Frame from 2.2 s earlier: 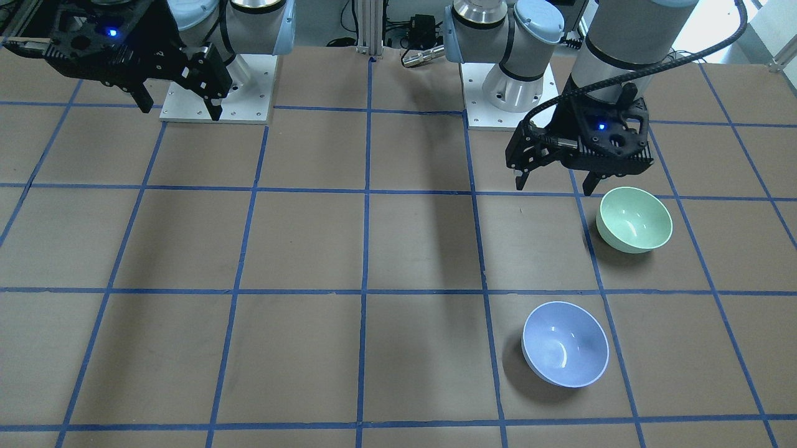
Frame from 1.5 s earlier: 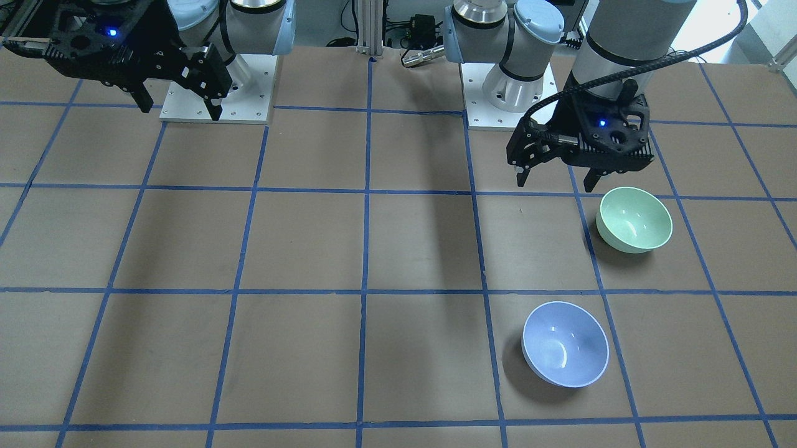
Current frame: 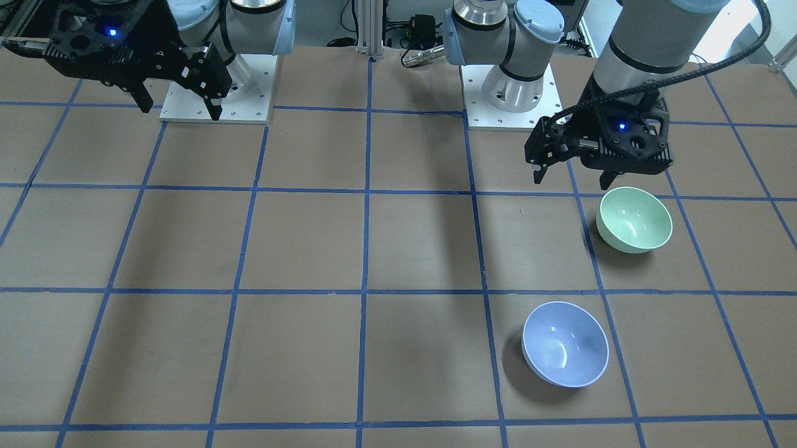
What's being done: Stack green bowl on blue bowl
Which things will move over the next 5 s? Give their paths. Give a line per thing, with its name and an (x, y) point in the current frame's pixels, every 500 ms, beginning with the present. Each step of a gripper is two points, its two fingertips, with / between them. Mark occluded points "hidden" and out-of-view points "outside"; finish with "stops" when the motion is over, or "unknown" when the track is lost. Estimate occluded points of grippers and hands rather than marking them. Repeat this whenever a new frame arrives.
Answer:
robot's left gripper: (598, 186)/(538, 180) (619, 194)/(564, 188) (650, 203)/(598, 197) (682, 206)/(634, 202) (694, 211)/(650, 206) (694, 218)/(655, 212) (690, 226)/(652, 220) (683, 230)/(647, 223) (670, 229)/(635, 223) stops

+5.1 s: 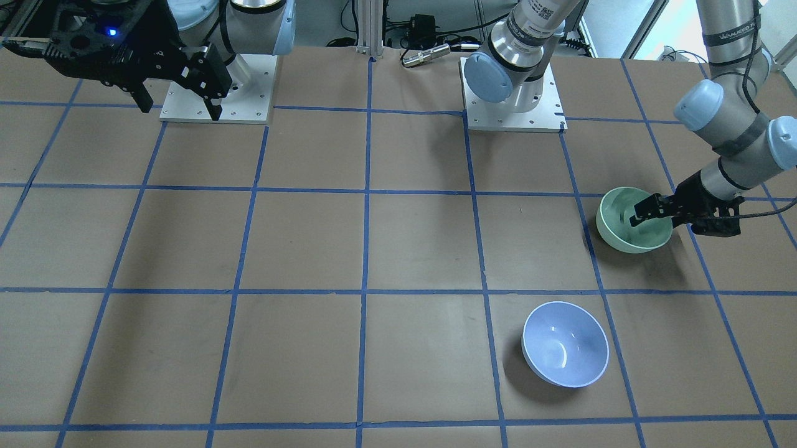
green bowl: (634, 220) (635, 219) (636, 218) (635, 217) (633, 215) (633, 217) (638, 227) (642, 237) (640, 252) (611, 287) (589, 317)
robot's left gripper: (664, 227)/(631, 224) (660, 228)/(631, 225) (646, 229)/(639, 228) (645, 229)/(640, 228) (643, 227)/(638, 226) (650, 224)/(646, 223) (654, 222)/(650, 221) (663, 230)/(659, 229) (654, 265)/(650, 264) (609, 297)/(605, 297) (604, 321)/(600, 321)

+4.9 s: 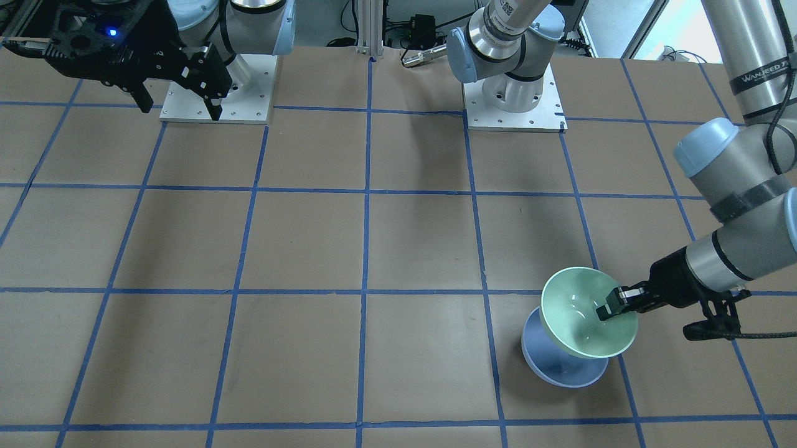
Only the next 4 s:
green bowl: (589, 312) (588, 328) (578, 334) (568, 341) stops
robot's left gripper: (603, 315)/(598, 315) (602, 330)/(598, 330) (600, 333)/(596, 334) (608, 329)/(585, 332) (617, 315)/(579, 318) (601, 273)/(551, 271) (582, 217)/(525, 210) (570, 174)/(509, 164) (583, 164)/(521, 157)

